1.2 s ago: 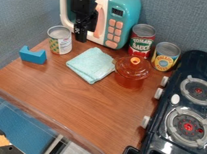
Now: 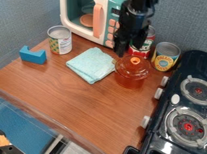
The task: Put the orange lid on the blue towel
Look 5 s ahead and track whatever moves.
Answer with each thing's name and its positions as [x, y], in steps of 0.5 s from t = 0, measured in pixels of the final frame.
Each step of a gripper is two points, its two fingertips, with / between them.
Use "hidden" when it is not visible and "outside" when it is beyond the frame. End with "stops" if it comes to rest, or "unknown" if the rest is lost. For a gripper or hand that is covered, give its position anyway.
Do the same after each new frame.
transparent orange lid: [133, 67] [133, 68] [133, 70] [134, 72] [135, 74] [135, 74] [134, 73] [134, 72] [126, 65] [106, 52] [88, 55]
black robot gripper: [120, 57]/[137, 49] [123, 62]/[137, 56] [129, 62]/[133, 59] [128, 64]/[133, 61] [125, 65]/[136, 59] [126, 69]/[144, 61] [130, 71]/[145, 64] [132, 72]/[144, 66] [125, 65]/[134, 60] [104, 51]/[113, 46] [88, 54]/[96, 49]

